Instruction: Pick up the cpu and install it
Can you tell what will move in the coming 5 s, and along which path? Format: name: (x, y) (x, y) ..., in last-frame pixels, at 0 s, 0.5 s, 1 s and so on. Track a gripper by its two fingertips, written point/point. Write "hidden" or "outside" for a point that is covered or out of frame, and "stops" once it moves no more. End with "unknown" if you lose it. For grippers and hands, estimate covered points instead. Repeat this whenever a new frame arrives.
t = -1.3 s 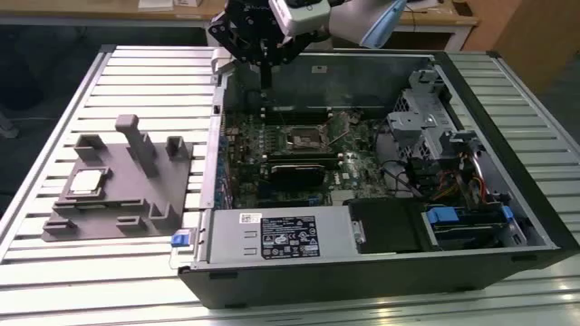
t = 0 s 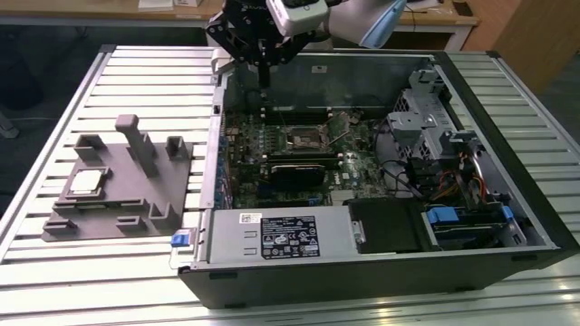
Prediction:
gripper: (267, 96)/(267, 96) (264, 96)/(264, 96) (260, 96)/(260, 96) (254, 96)/(254, 96) (247, 96)/(246, 96) (239, 97)/(239, 97) (231, 98)/(231, 98) (225, 99)/(224, 99) (218, 100)/(218, 100) (212, 101)/(212, 101) (205, 102)/(205, 102)

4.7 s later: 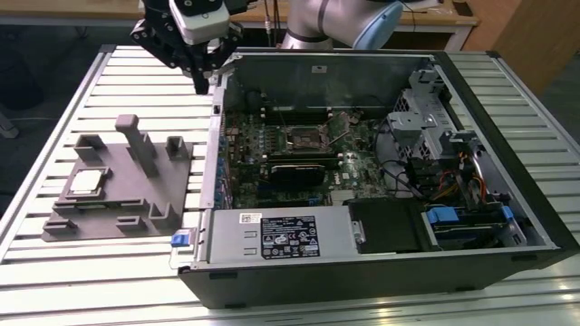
gripper: (210, 102)/(209, 102) (202, 103)/(202, 103) (193, 104)/(193, 104) (184, 105)/(184, 105) (176, 106)/(176, 106) (167, 108)/(167, 108) (159, 111)/(158, 111) (150, 113)/(150, 113) (142, 115)/(142, 115) (134, 119)/(134, 119) (126, 122)/(126, 122)

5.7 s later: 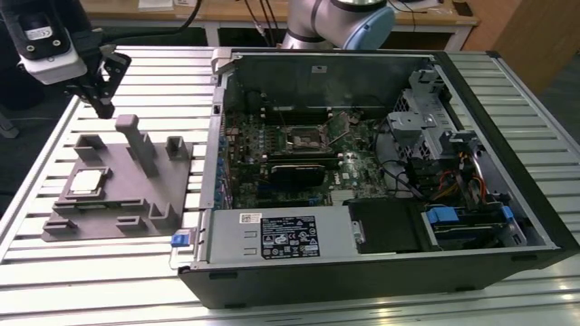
gripper: (117, 126)/(116, 126) (110, 129)/(110, 129) (104, 132)/(104, 132) (100, 133)/(100, 133) (99, 134)/(99, 134) (98, 134)/(98, 134) (98, 135)/(97, 135) (97, 137)/(97, 137) (96, 140)/(96, 140) (95, 143)/(94, 143) (93, 146)/(92, 146)

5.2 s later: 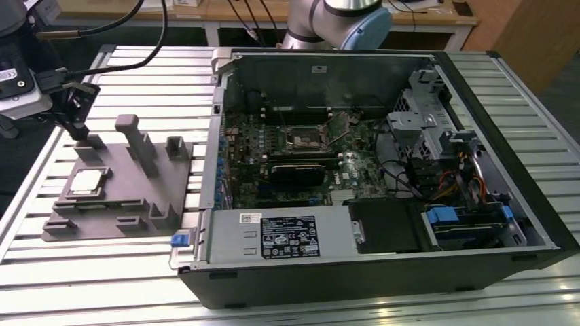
gripper: (92, 147)/(92, 147) (90, 149)/(90, 149) (89, 151)/(88, 151) (88, 153)/(88, 153) (89, 157)/(88, 157) (89, 162)/(88, 162) (89, 167)/(89, 167) (90, 171)/(89, 171) (90, 175)/(89, 175) (90, 178)/(90, 178) (91, 181)/(90, 181)

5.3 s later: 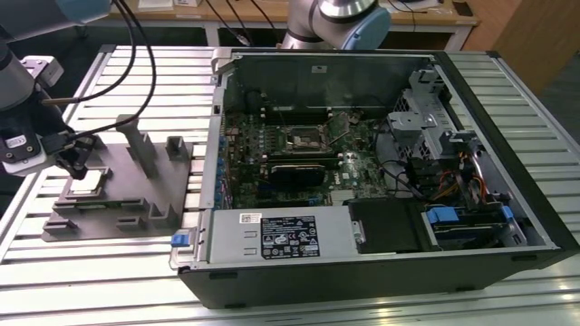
gripper: (91, 183)/(91, 183) (93, 186)/(92, 186) (94, 188)/(94, 188) (95, 188)/(94, 188) (95, 188)/(94, 188) (95, 188)/(95, 188) (95, 188)/(95, 188) (95, 188)/(95, 188) (100, 188)/(90, 188) (106, 188)/(83, 188) (108, 187)/(81, 188)

